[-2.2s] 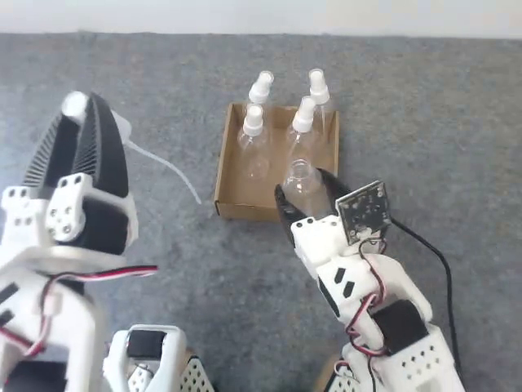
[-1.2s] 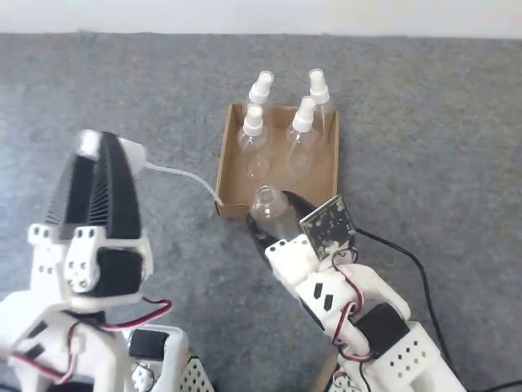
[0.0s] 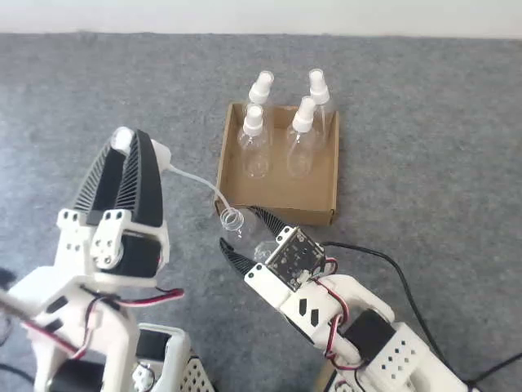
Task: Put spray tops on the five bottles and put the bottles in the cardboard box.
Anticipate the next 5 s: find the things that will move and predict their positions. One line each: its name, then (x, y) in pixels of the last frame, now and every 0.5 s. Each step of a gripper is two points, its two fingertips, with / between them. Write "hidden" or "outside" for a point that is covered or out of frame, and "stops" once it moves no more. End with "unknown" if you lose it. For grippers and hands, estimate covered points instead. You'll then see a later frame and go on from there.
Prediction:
white spray top with tube: (150, 153) (157, 154) (184, 162) (212, 170) (232, 180) (245, 188) (248, 190) (250, 193) stops
clear plastic bottle: (251, 237) (251, 237) (255, 232) (259, 227) (268, 230) (272, 233) stops
left gripper: (116, 136)/(139, 130) (124, 137)/(147, 130) (157, 142)/(181, 139) (191, 147)/(216, 149) (214, 161)/(239, 163) (237, 165)/(260, 174) (222, 166)/(257, 177) (206, 166)/(254, 180) (192, 166)/(250, 181) (190, 164)/(246, 177) (194, 165)/(249, 178)
right gripper: (220, 238)/(249, 207) (220, 238)/(249, 207) (224, 232)/(253, 203) (228, 227)/(257, 198) (233, 234)/(262, 198) (238, 240)/(266, 201) (240, 234)/(269, 199) (242, 228)/(271, 197) (243, 224)/(273, 196) stops

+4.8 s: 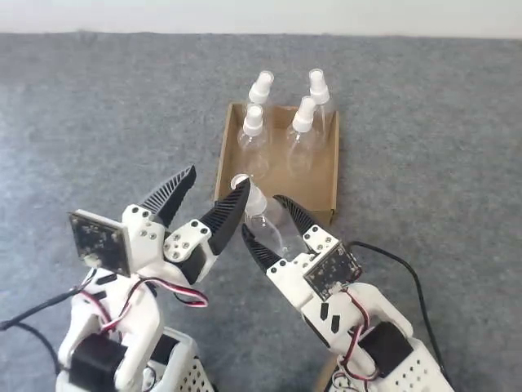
white spray top with tube: (251, 196) (257, 191) (257, 191) (261, 187) (271, 174) (281, 159) (280, 137) (269, 121) (256, 142) (268, 157) (280, 171)
clear plastic bottle: (273, 232) (279, 228) (279, 228) (285, 224) (292, 212) (298, 198) (294, 182) (281, 170) (264, 180) (258, 176) (252, 171)
left gripper: (194, 165)/(249, 178) (194, 165)/(249, 178) (202, 168)/(257, 184) (193, 170)/(247, 185) (185, 175)/(238, 187) (179, 180)/(230, 189) (184, 186)/(239, 199) (197, 190)/(256, 211) (203, 190)/(257, 215) (197, 187)/(252, 208) (192, 184)/(248, 202)
right gripper: (242, 224)/(273, 196) (249, 219)/(280, 193) (249, 219)/(280, 193) (253, 215)/(286, 189) (258, 201)/(294, 175) (263, 184)/(302, 157) (258, 165)/(299, 139) (245, 153)/(288, 128) (230, 167)/(270, 140) (233, 169)/(271, 143) (236, 171)/(272, 146)

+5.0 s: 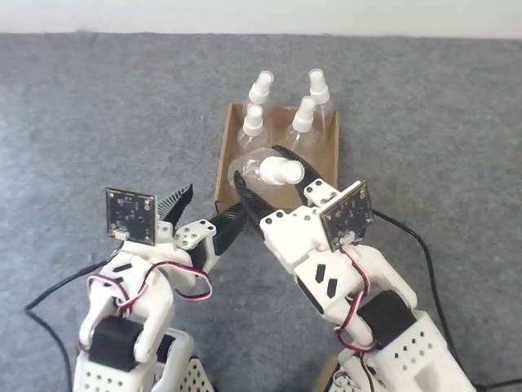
white spray top with tube: (280, 171) (300, 161) (312, 155) (317, 158) (319, 147) (313, 150) (311, 153) (319, 157) (319, 157) (322, 164) (322, 166)
clear plastic bottle: (252, 171) (280, 164) (297, 160) (311, 171) (313, 171) (308, 176) (307, 180) (313, 183) (313, 183) (315, 186) (316, 187)
left gripper: (192, 184)/(248, 202) (153, 180)/(211, 178) (118, 176)/(177, 159) (75, 185)/(126, 151) (67, 185)/(117, 150) stops
right gripper: (236, 171)/(272, 146) (258, 162)/(297, 140) (273, 156)/(314, 136) (285, 163)/(325, 144) (294, 161)/(330, 145) (290, 167)/(326, 153) (289, 172)/(325, 158) (296, 172)/(333, 159) (296, 172)/(333, 159) (298, 176)/(336, 163) (299, 177)/(337, 164)

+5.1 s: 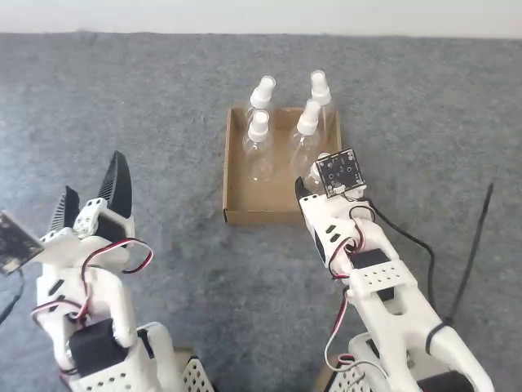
white spray top with tube: (322, 167) (329, 164) (335, 160) (343, 159) (342, 160) (327, 166) stops
clear plastic bottle: (316, 187) (320, 186) (324, 185) (327, 183) (326, 186) (319, 189) stops
left gripper: (67, 185)/(117, 150) (67, 185)/(117, 150) (67, 185)/(117, 150) (66, 185)/(116, 150) (65, 184)/(113, 151) (64, 184)/(112, 151) (64, 184)/(112, 151) (64, 184)/(112, 151) (64, 184)/(112, 151) (63, 181)/(110, 148) (86, 174)/(120, 151)
right gripper: (299, 177)/(337, 164) (302, 177)/(345, 165) (305, 177)/(353, 165) (307, 177)/(364, 165) (308, 184)/(379, 175) (301, 190)/(376, 180) (302, 192)/(385, 182) (305, 201)/(388, 190) (309, 211)/(397, 198) (311, 212)/(371, 196) (319, 203)/(362, 190)

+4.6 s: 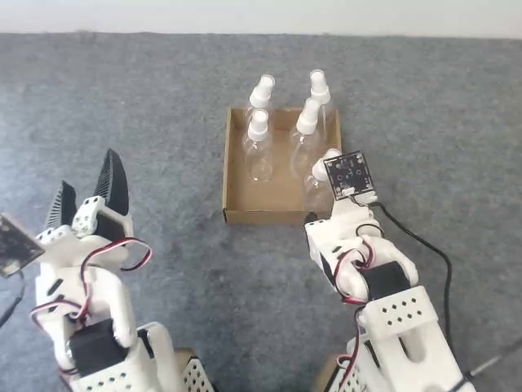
left gripper: (63, 180)/(109, 148) (92, 172)/(123, 152) (122, 164)/(137, 156) (140, 161)/(146, 161) (143, 166)/(148, 166) (146, 171)/(150, 171) (166, 188)/(170, 188) (174, 213)/(179, 212) (175, 231)/(181, 230) stops
right gripper: (311, 212)/(365, 195) (321, 201)/(362, 189) (331, 190)/(359, 183) (337, 187)/(357, 184) (337, 197)/(356, 194) (337, 207)/(356, 205) (336, 231)/(356, 230) (337, 254)/(358, 249) (338, 269)/(358, 263) stops

